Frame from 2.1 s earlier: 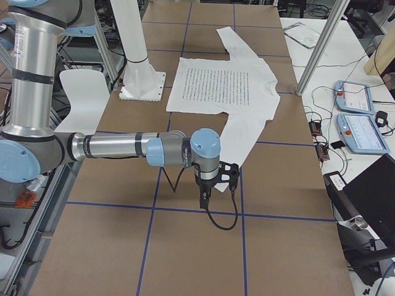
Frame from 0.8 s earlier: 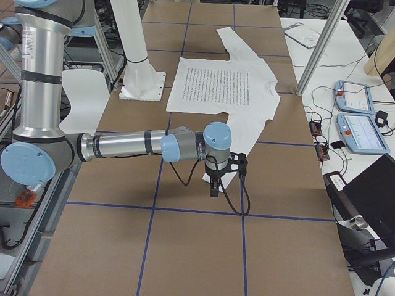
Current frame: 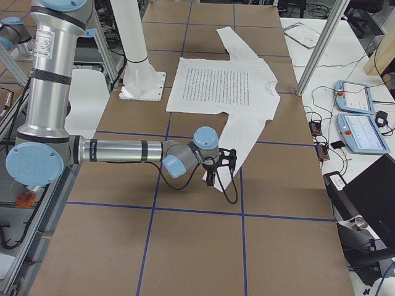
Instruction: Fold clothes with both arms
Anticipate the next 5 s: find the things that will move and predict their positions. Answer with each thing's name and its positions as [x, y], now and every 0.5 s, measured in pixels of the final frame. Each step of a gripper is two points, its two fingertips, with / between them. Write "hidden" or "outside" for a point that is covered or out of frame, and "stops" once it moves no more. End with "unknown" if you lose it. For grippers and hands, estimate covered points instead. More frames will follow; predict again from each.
white printed long-sleeve shirt: [230, 97] [230, 97] [230, 97] [230, 97] [230, 97] [230, 97] [230, 96] [229, 92] [228, 88] [227, 86] [226, 84]
robot's right gripper: [214, 164]/[213, 182] [215, 167]/[213, 183] [212, 175]/[210, 190] [210, 176]/[209, 186] [210, 178]/[208, 186] [211, 180]/[211, 180] [216, 170]/[216, 170] [224, 136]/[224, 136] [239, 85]/[239, 85] [243, 41]/[243, 42] [236, 41]/[236, 41]

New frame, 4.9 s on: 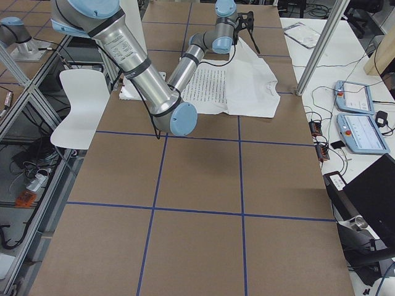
robot's right gripper: [237, 39]/[237, 39] [240, 54]/[240, 54] [234, 63]/[234, 63] [225, 58]/[225, 58] [217, 59]/[217, 59] [216, 60]/[216, 60] [214, 52]/[216, 61] [218, 59]/[219, 69] [221, 66]/[222, 75] [221, 71]/[222, 75] [221, 72]/[221, 73]

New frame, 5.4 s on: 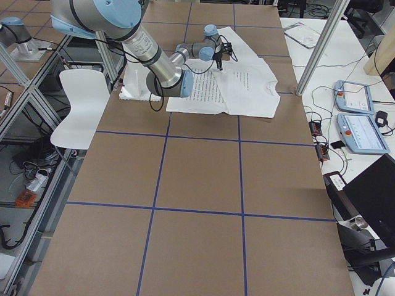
robot's left gripper: outside/[229, 1] outside/[229, 1] outside/[229, 1] outside/[229, 1] outside/[229, 1] outside/[229, 1] outside/[229, 1] outside/[230, 2] [233, 4]/[231, 10] [227, 16]/[228, 20] [225, 24]/[228, 28]
robot's right gripper: [221, 70]/[221, 70] [221, 67]/[221, 67] [221, 66]/[220, 72] [221, 61]/[219, 70] [221, 64]/[218, 72] [222, 62]/[219, 71] [223, 54]/[222, 64] [223, 48]/[221, 58] [224, 42]/[222, 52] [230, 46]/[228, 56] [231, 56]/[231, 66]

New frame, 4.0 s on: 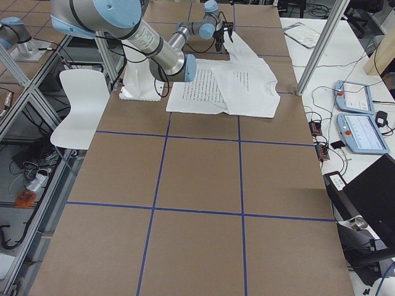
robot's left gripper: [233, 3]/[231, 8] [228, 15]/[228, 19] [225, 24]/[228, 28] [225, 25]/[227, 29] [225, 26]/[227, 29] [225, 26]/[227, 29] stops
robot's right gripper: [224, 43]/[222, 53] [229, 45]/[228, 55] [231, 55]/[231, 66] [232, 56]/[231, 66] [232, 56]/[231, 67] [231, 57]/[231, 67] [231, 58]/[230, 68] stops

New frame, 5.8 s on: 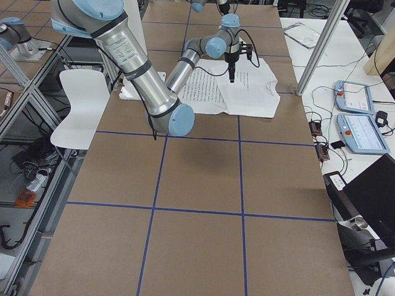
robot's left gripper: [230, 27]/[230, 27] [238, 22]/[238, 22] [242, 19]/[242, 19] [242, 14]/[242, 14] [242, 13]/[242, 13] [243, 31]/[243, 31] [244, 49]/[244, 49] [239, 69]/[239, 69] [232, 86]/[232, 86] [227, 94]/[227, 94] [225, 98]/[227, 98]
robot's right gripper: [232, 71]/[232, 83] [230, 88]/[231, 100] [222, 100]/[223, 112] [220, 104]/[221, 116] [220, 106]/[221, 118] [220, 106]/[221, 118] [220, 106]/[221, 118] [219, 110]/[220, 122] [218, 116]/[218, 128] stops

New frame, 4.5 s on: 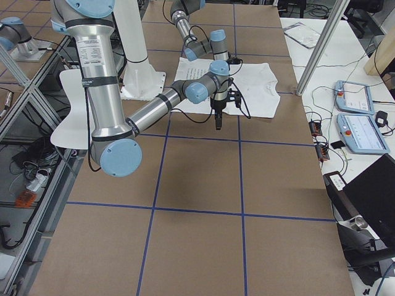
robot's left gripper: [227, 95]/[227, 95] [225, 98]/[228, 99] [221, 92]/[228, 93] [216, 69]/[219, 73] [210, 52]/[211, 56] [208, 49]/[208, 53] stops
robot's right gripper: [217, 117]/[218, 129] [218, 116]/[218, 128] [219, 113]/[219, 125] [211, 105]/[210, 118] [200, 98]/[197, 110] [192, 98]/[190, 110] [176, 98]/[173, 109] [170, 103]/[167, 112] [172, 105]/[169, 113] [171, 107]/[169, 113] [170, 109]/[169, 111]

